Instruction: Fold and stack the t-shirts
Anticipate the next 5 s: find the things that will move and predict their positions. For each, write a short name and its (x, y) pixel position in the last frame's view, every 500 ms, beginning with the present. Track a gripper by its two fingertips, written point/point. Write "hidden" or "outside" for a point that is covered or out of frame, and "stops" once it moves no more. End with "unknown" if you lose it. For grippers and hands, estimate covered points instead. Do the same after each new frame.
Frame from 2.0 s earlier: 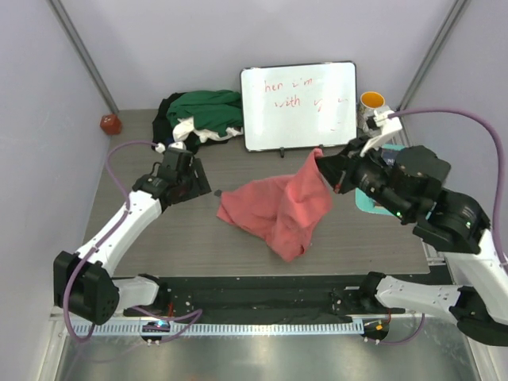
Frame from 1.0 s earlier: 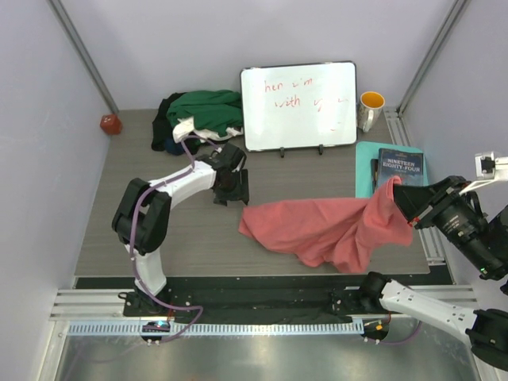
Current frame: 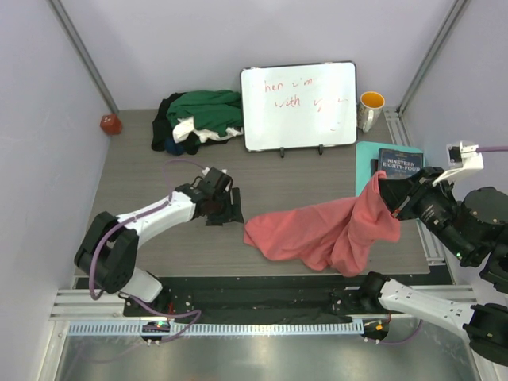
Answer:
coral red t-shirt: (328, 229) (326, 230) (325, 230) (325, 230) (325, 230) (325, 230) (326, 230) (326, 230) (327, 229) (301, 215) (268, 185)
robot's left gripper: (224, 224)/(243, 221) (228, 234)/(245, 231) (233, 236)/(250, 234) (236, 236)/(252, 236) (227, 233)/(244, 233) (229, 238)/(245, 239) (236, 239)/(252, 240) (242, 237)/(252, 238) (251, 236)/(251, 236) (202, 182)/(202, 182) (144, 124)/(144, 124)
robot's right gripper: (374, 179)/(374, 179) (369, 179)/(369, 179) (365, 178)/(365, 178) (365, 178)/(365, 178) (367, 179)/(367, 179) (367, 179)/(367, 179) (367, 180)/(367, 180) (371, 181)/(372, 181) (373, 181)/(373, 181) (373, 179)/(373, 179) (346, 155)/(346, 155)

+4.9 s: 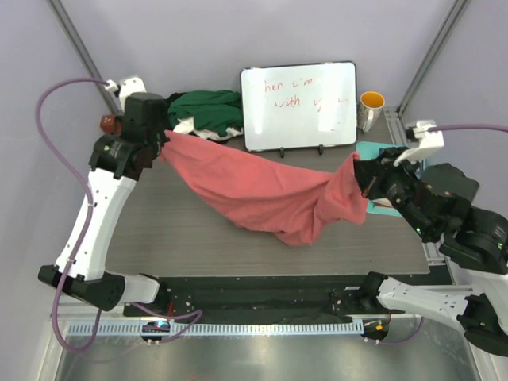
coral red t-shirt: (271, 190) (256, 154) (249, 155) (260, 183) (256, 158) (256, 170) (272, 176) (269, 174) (277, 170) (265, 203) (258, 217)
robot's left gripper: (151, 133)/(151, 133) (119, 91)/(119, 91) (69, 130)/(69, 130) (143, 82)/(143, 82) (146, 119)/(146, 119) (149, 143)/(149, 143) (107, 135)/(107, 135) (154, 116)/(154, 116) (169, 145)/(169, 145) (176, 205)/(176, 205) (184, 232)/(185, 232)
robot's right gripper: (351, 161)/(351, 161) (350, 109)/(350, 109) (390, 89)/(390, 89) (349, 63)/(349, 63) (318, 105)/(318, 105) (305, 120)/(305, 120) (410, 99)/(411, 99) (363, 78)/(363, 78) (343, 91)/(343, 91) (293, 174)/(294, 174) (293, 198)/(293, 198)

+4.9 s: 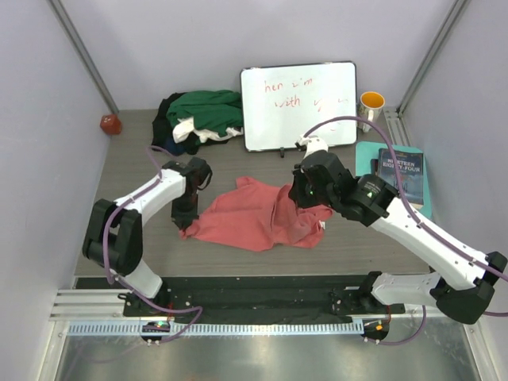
robot's left gripper: (183, 229)/(183, 229) (185, 212)/(200, 212) (182, 196)/(196, 195) (206, 206)/(222, 206) (232, 206)/(247, 208) (233, 204)/(247, 205) (221, 226)/(221, 226) (215, 219)/(233, 220) (247, 207)/(263, 210) (258, 199)/(274, 201) (261, 204)/(274, 206)
robot's right gripper: (292, 194)/(292, 194) (301, 204)/(301, 204) (317, 241)/(317, 240) (320, 253)/(320, 253) (316, 254)/(316, 254) (304, 248)/(304, 248) (303, 244)/(304, 244) (303, 236)/(303, 236) (302, 233)/(302, 233) stops

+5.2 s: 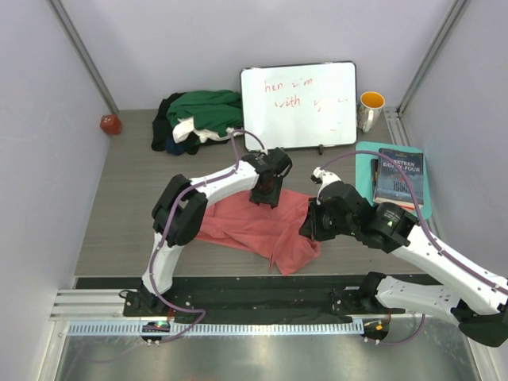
coral red t-shirt: (256, 224) (256, 224) (255, 223) (247, 210) (233, 175) (234, 171) (228, 175) (236, 176) (223, 201) (239, 214) (240, 231)
robot's left gripper: (261, 205)/(273, 207) (262, 209)/(268, 210) (264, 209)/(264, 209) (206, 148)/(206, 148) (115, 137)/(115, 137) (84, 120)/(84, 120) (93, 125)/(93, 125) (43, 151)/(43, 151) (56, 147)/(56, 147) (150, 147)/(150, 147) (173, 168)/(173, 168)
robot's right gripper: (302, 231)/(302, 231) (302, 231)/(302, 231) (302, 231)/(303, 231) (313, 206)/(313, 206) (348, 131)/(348, 131) (356, 101)/(356, 101) (332, 107)/(332, 107) (378, 118)/(379, 118) (360, 101)/(360, 101) (294, 139)/(294, 139) (287, 175)/(288, 175)

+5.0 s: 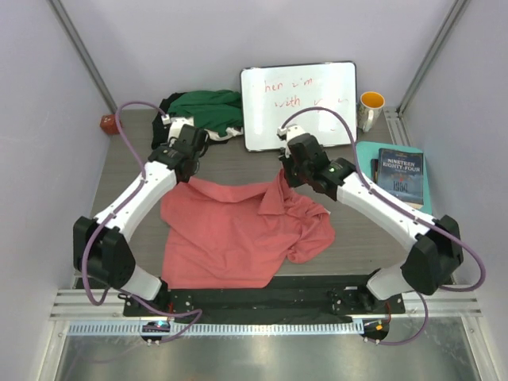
coral red t-shirt: (240, 231) (240, 232) (240, 232) (240, 232) (240, 232) (240, 232) (240, 232) (240, 232) (240, 232) (240, 229) (236, 214)
robot's left gripper: (173, 168)/(173, 168) (178, 167)/(178, 167) (179, 166)/(179, 166) (179, 166)/(179, 166) (179, 167)/(179, 167) (180, 167)/(180, 167) (180, 167)/(180, 167) (181, 167)/(181, 167) (181, 167)/(181, 167) (172, 162)/(172, 162) (127, 141)/(127, 141)
robot's right gripper: (287, 176)/(288, 176) (280, 192)/(282, 191) (283, 162)/(293, 158) (284, 215)/(291, 212) (279, 216)/(286, 214) (279, 216)/(288, 213) (279, 215)/(289, 212) (278, 216)/(287, 212) (282, 213)/(282, 213) (286, 194)/(286, 194) (329, 146)/(329, 146)

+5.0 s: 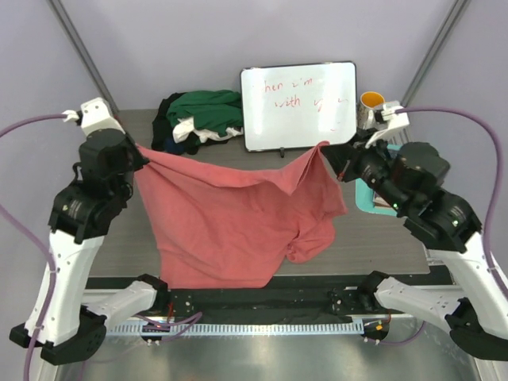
coral red t-shirt: (237, 215) (234, 209) (257, 219) (239, 226) (237, 233) (239, 232) (240, 225) (242, 220) (245, 216) stops
robot's left gripper: (133, 143)/(133, 143) (59, 155)/(59, 155) (31, 187)/(31, 187) (86, 166)/(86, 166) (165, 157)/(165, 157) (164, 162)/(164, 162) (152, 159)/(152, 159) (151, 153)/(151, 153) (154, 145)/(154, 145) (160, 151)/(160, 151) (160, 150)/(160, 150)
robot's right gripper: (323, 146)/(323, 146) (403, 142)/(403, 142) (441, 143)/(441, 143) (363, 122)/(363, 122) (293, 142)/(293, 142) (308, 144)/(308, 144) (317, 139)/(317, 139) (323, 119)/(323, 119) (320, 121)/(320, 121) (318, 120)/(318, 120) (317, 117)/(317, 117)

